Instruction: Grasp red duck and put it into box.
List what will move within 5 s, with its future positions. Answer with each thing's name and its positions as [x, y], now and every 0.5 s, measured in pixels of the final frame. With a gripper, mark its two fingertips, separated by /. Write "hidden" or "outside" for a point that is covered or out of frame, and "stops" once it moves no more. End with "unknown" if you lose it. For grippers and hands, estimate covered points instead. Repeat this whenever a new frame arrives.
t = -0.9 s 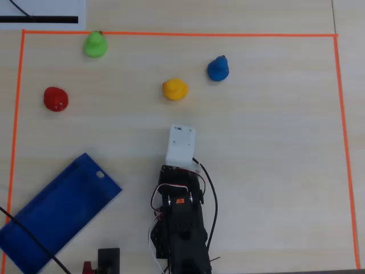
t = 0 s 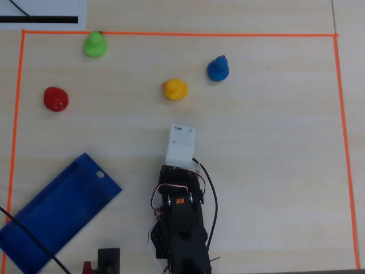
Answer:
gripper: [176, 169]/[175, 169] [176, 169]/[175, 169] [176, 169]/[175, 169] [176, 169]/[175, 169] [176, 169]/[175, 169] [178, 160]/[174, 159] [134, 113]/[111, 110] [81, 108]/[50, 109] [73, 106]/[45, 109] [70, 99]/[41, 100] [67, 101]/[55, 101]

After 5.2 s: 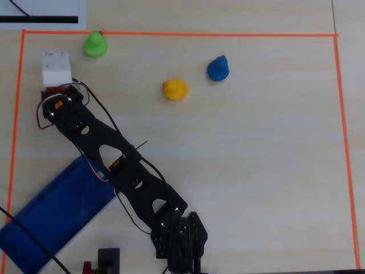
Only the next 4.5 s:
red duck: [56, 96] [59, 91] [83, 151] [83, 175] [77, 191] [71, 207] stops
gripper: [63, 100]/[58, 100] [68, 101]/[62, 101] [98, 165]/[92, 166] [85, 204]/[79, 205] [62, 214]/[57, 216] [70, 193]/[53, 198] [112, 118]/[112, 118] [167, 130]/[167, 130] [178, 145]/[178, 145] [179, 169]/[179, 169]

